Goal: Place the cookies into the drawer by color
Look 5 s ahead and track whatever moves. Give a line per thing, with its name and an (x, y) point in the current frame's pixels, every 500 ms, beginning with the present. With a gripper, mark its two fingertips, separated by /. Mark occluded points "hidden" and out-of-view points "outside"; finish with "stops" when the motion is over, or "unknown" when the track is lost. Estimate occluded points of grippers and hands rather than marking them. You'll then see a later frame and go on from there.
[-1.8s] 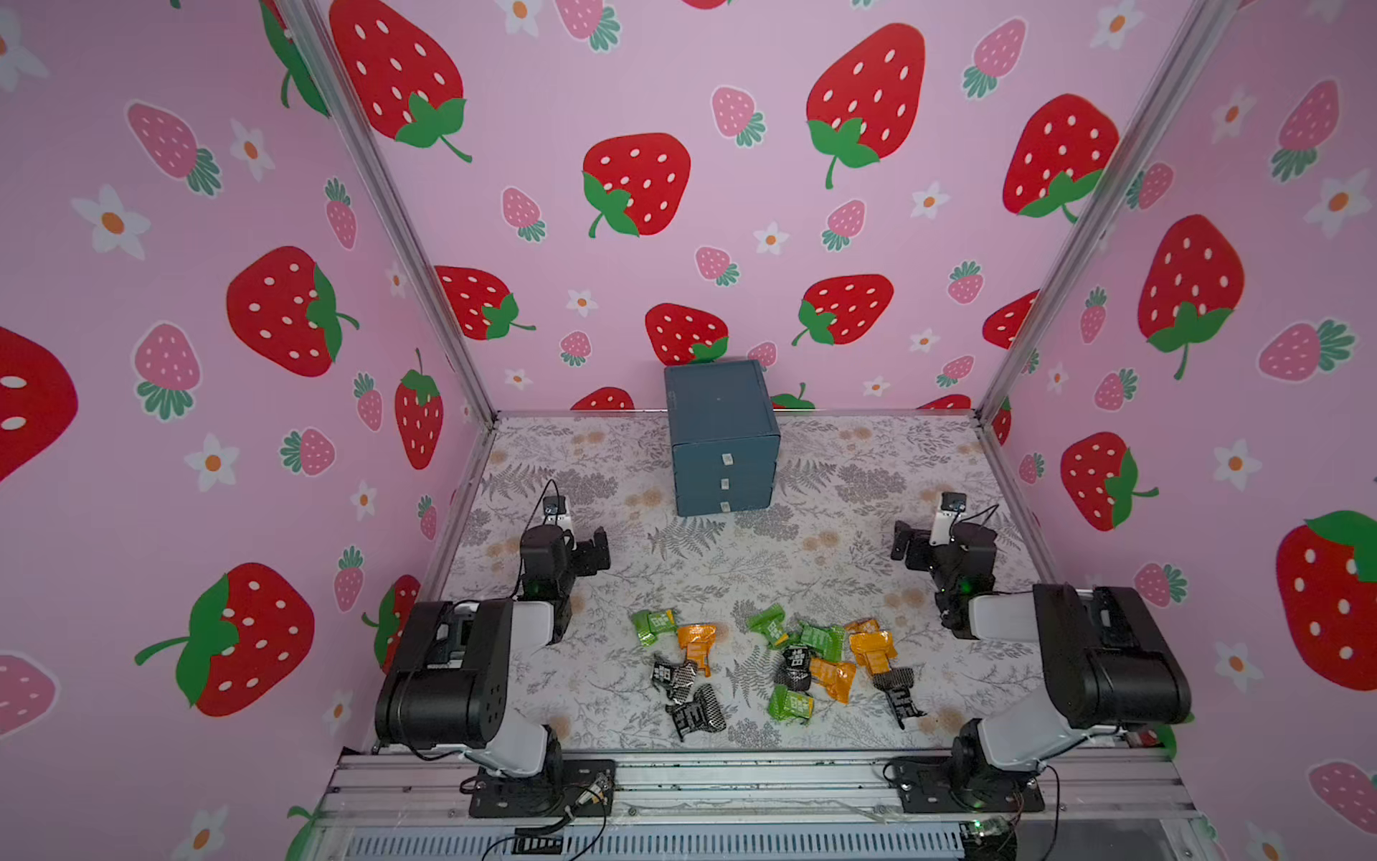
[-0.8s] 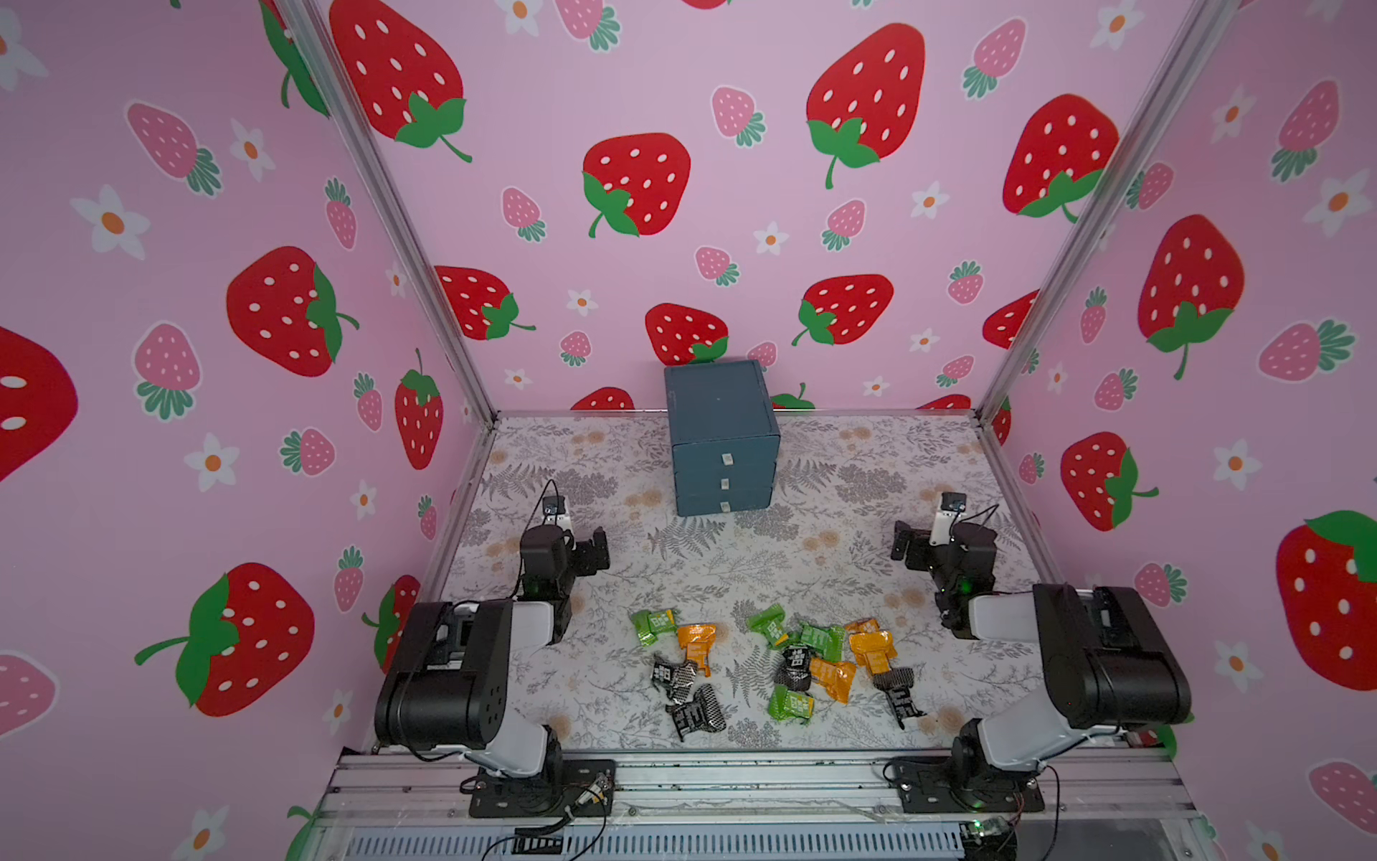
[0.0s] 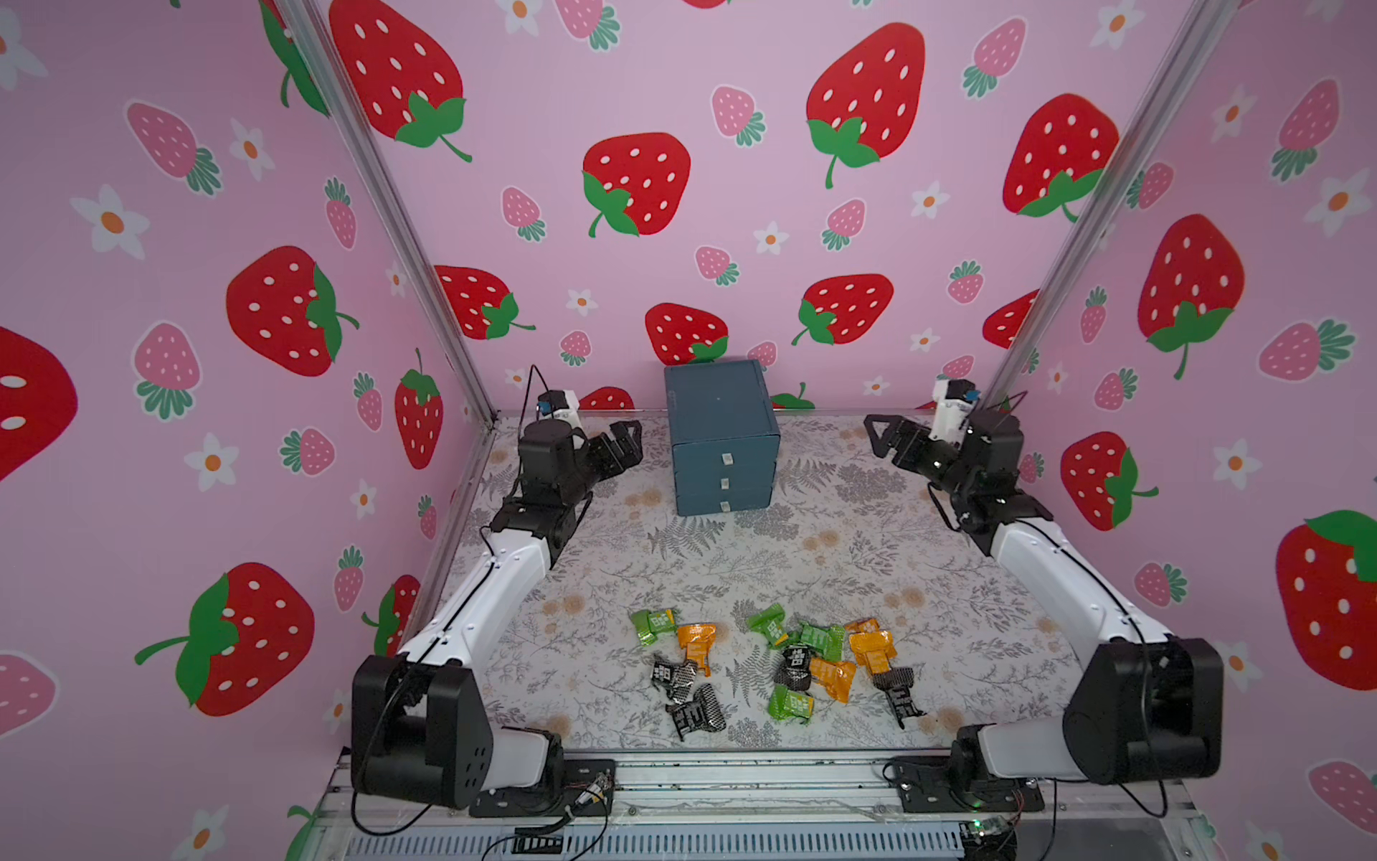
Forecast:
teal drawer cabinet: (721, 437) (721, 437) (725, 445) (731, 455) stops
teal drawer with white pull tab: (721, 422) (721, 422) (725, 430) (731, 440) (736, 448) (736, 448) (736, 448) (736, 448) (736, 455) (738, 484) (739, 507)
robot's left gripper: (596, 444)/(638, 427) (659, 413)/(688, 401) (673, 419)/(687, 413) (684, 443)/(696, 439) (676, 457)/(706, 445) (684, 507)/(707, 490) (712, 512)/(730, 496) (727, 491)/(735, 482) (737, 482)/(737, 481) (736, 532)/(736, 532) (733, 549)/(737, 547)
robot's right gripper: (871, 420)/(906, 430) (770, 385)/(801, 389) (762, 411)/(781, 412) (773, 449)/(791, 449) (767, 454)/(795, 454) (777, 434)/(801, 436) (774, 427)/(794, 428) stops

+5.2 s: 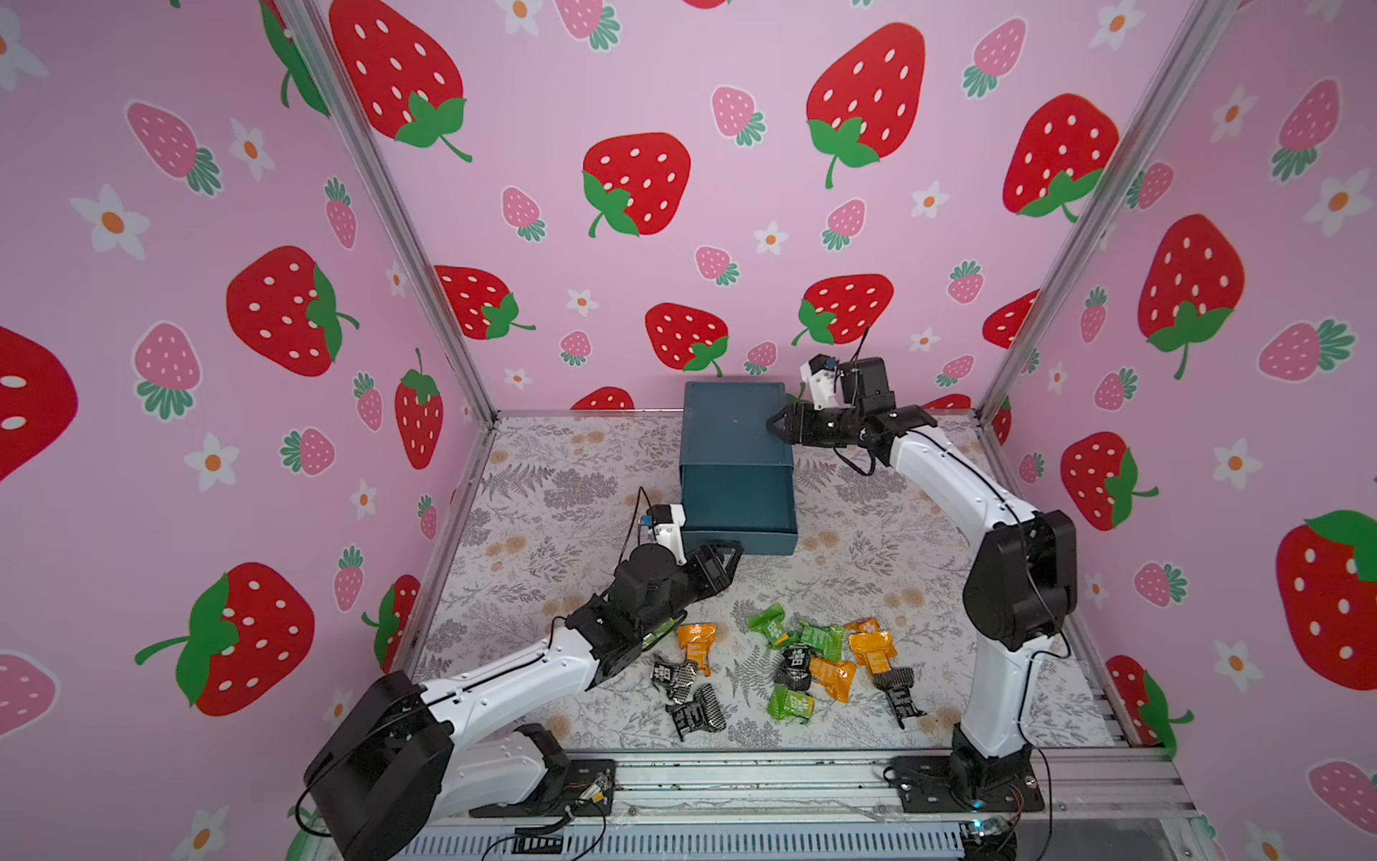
green cookie packet: (770, 626) (770, 626) (770, 626) (770, 626) (770, 626) (770, 626) (770, 626) (770, 626) (766, 626) (761, 624) (764, 575)
robot's left gripper: (723, 554)/(741, 546) (704, 562)/(742, 551) (688, 583)/(731, 577) (667, 629)/(709, 631) (662, 645)/(705, 649) (679, 610)/(720, 619) (668, 614)/(709, 624) (665, 617)/(706, 627) (667, 617)/(708, 626) (672, 618)/(713, 626) (680, 597)/(716, 609)
robot's right gripper: (771, 426)/(792, 427) (767, 427)/(794, 430) (798, 448)/(829, 451) (868, 591)/(905, 601) (833, 619)/(861, 625) (784, 610)/(811, 605) (760, 625)/(792, 614) (758, 631)/(785, 619) (759, 631)/(775, 623) (758, 636)/(774, 629) (741, 617)/(755, 609)

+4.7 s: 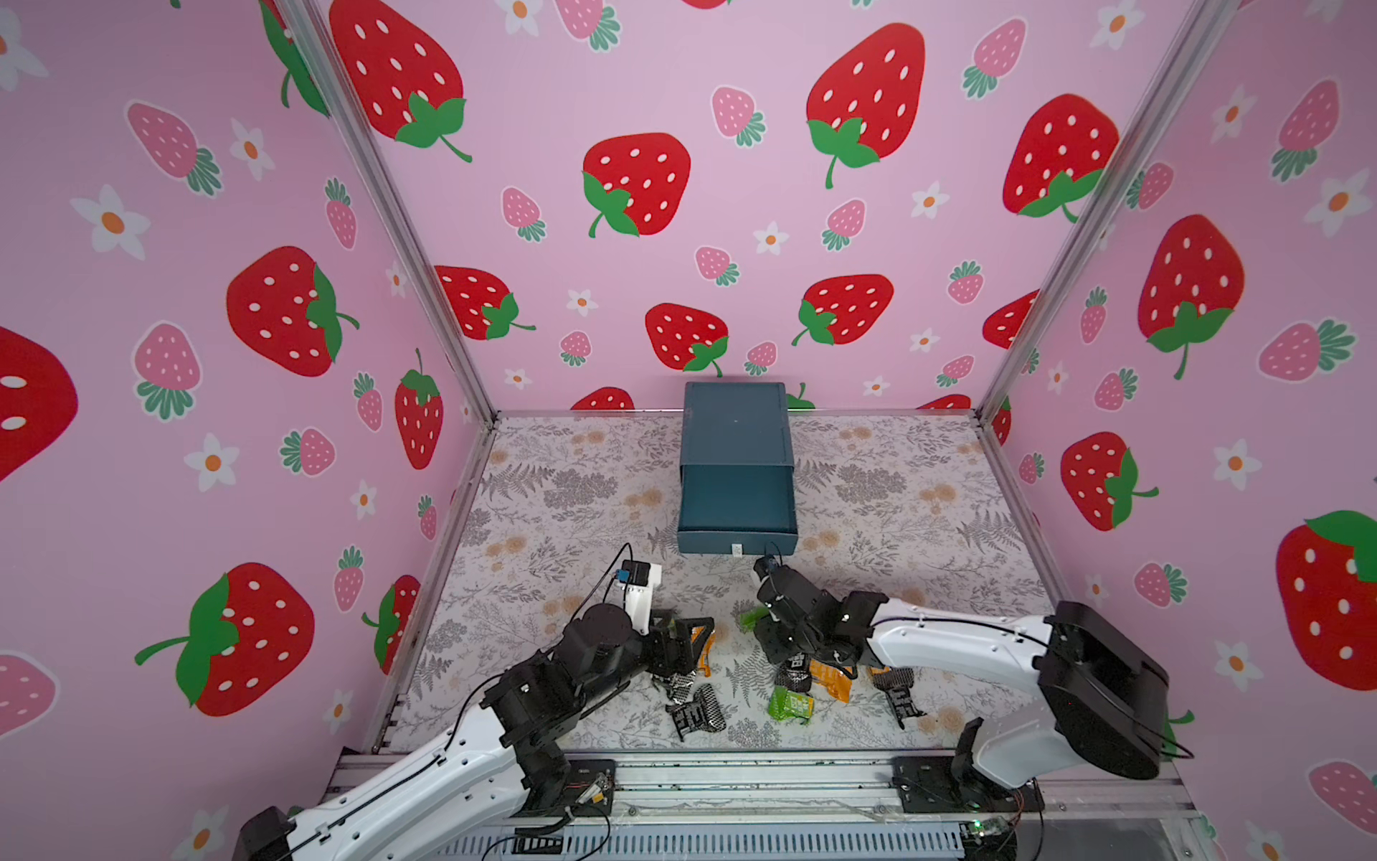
green cookie packet: (760, 622) (766, 544) (763, 496) hidden (770, 499) stops
robot's left gripper: (672, 614)/(712, 623) (672, 568)/(706, 578) (664, 539)/(707, 538) (662, 537)/(707, 535) (661, 538)/(706, 535) (632, 552)/(679, 548) (615, 612)/(660, 605) (633, 614)/(664, 612) (650, 593)/(676, 597) (656, 606)/(684, 607) (654, 625)/(682, 625)
robot's right gripper: (755, 630)/(771, 623) (738, 595)/(752, 586) (752, 491)/(771, 491) (766, 493)/(784, 493) (766, 500)/(784, 500) (757, 494)/(786, 493) (762, 550)/(789, 544) (778, 612)/(803, 603) (788, 635)/(813, 622) (793, 646)/(817, 631) (797, 644)/(820, 628)

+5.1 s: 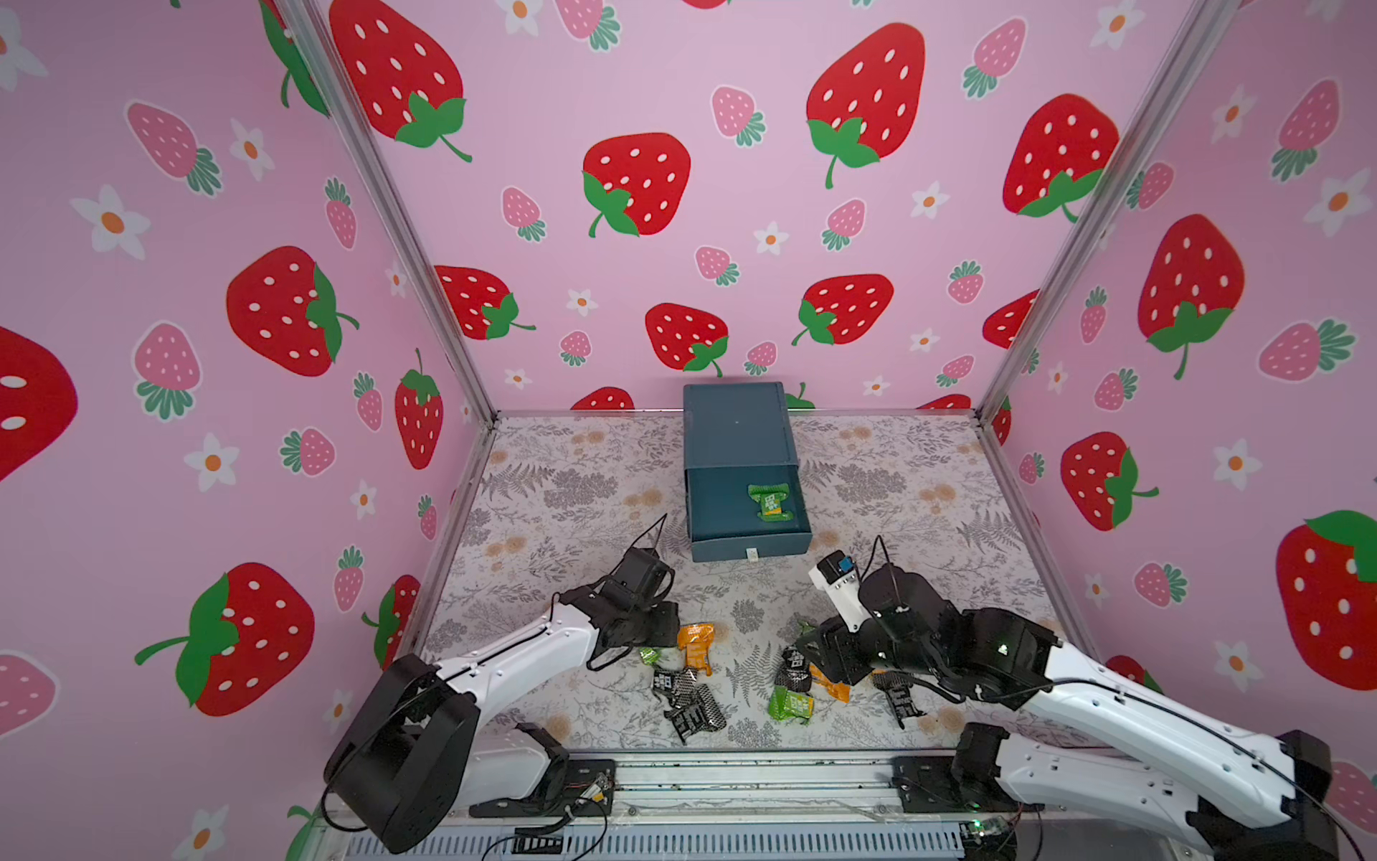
green cookie packet: (658, 650) (661, 652) (658, 648) (664, 639) (661, 636) (660, 637) (663, 635) (664, 629) (663, 636) (655, 631) (657, 579)
robot's left gripper: (649, 626)/(678, 627) (644, 637)/(669, 639) (642, 631)/(669, 637) (659, 616)/(684, 623) (640, 618)/(670, 618) (631, 635)/(668, 636) (642, 617)/(679, 624) (649, 607)/(681, 614) (648, 622)/(676, 625) (649, 618)/(668, 618) (631, 569)/(650, 566)
robot's right gripper: (796, 644)/(820, 629) (793, 646)/(817, 630) (792, 646)/(816, 630) (793, 646)/(817, 631) (793, 646)/(817, 631) (793, 646)/(817, 630) (794, 647)/(818, 631) (796, 647)/(820, 631) (796, 647)/(819, 631) (795, 645)/(823, 629) (782, 609)/(817, 598)

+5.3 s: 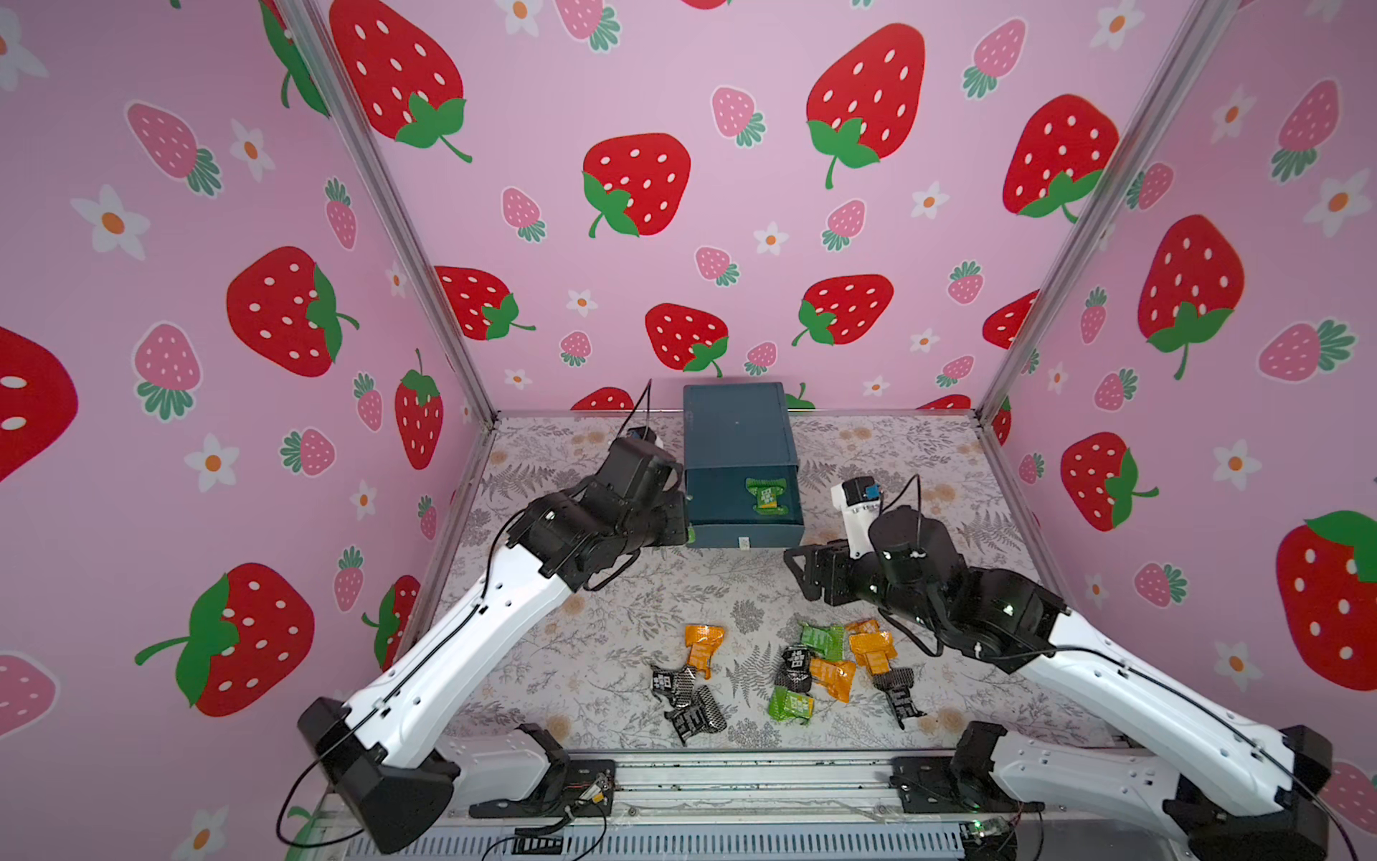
green cookie packet: (673, 530) (697, 519) (716, 510) stops
robot's left gripper: (664, 514)/(685, 513) (708, 486)/(728, 487) (710, 490)/(730, 492) (717, 506)/(735, 509) (701, 504)/(734, 510) (691, 510)/(731, 513) (675, 604)/(710, 609) (690, 631)/(723, 635) (681, 635)/(714, 638) (694, 640)/(726, 645) (697, 642)/(730, 649)
robot's right gripper: (788, 553)/(828, 546) (822, 516)/(864, 518) (811, 525)/(851, 525) (809, 531)/(848, 530) (813, 541)/(851, 540) (827, 596)/(861, 599) (810, 635)/(836, 638) (797, 636)/(825, 641) (777, 610)/(805, 609) (780, 639)/(813, 642) (763, 613)/(793, 614)

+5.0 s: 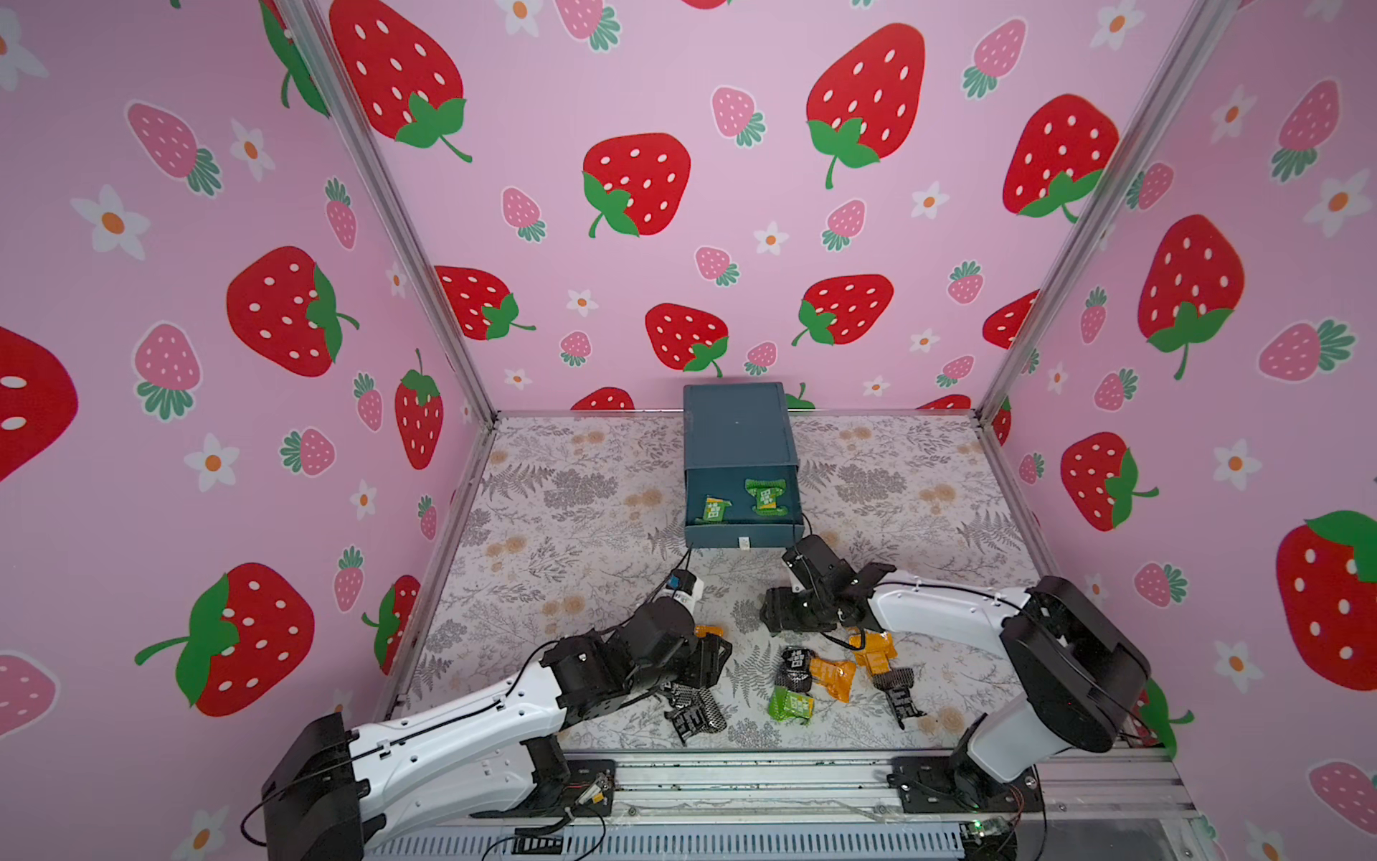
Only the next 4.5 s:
green cookie packet: hidden hidden (805, 592) (822, 519) (734, 486) (760, 489) stops
robot's left gripper: (697, 642)/(730, 649) (688, 638)/(722, 644) (690, 631)/(723, 639) (671, 551)/(708, 555) (659, 533)/(693, 526) (659, 531)/(694, 524) (657, 534)/(693, 526) (665, 559)/(705, 561) (737, 654)/(773, 673) (774, 688)/(818, 716)
robot's right gripper: (763, 613)/(793, 614) (775, 611)/(791, 610) (802, 612)/(819, 611) (813, 527)/(832, 528) (734, 493)/(752, 491) (753, 495)/(771, 495) (749, 495)/(778, 495) (771, 503)/(803, 503) (822, 594)/(853, 595) (834, 629)/(866, 632)

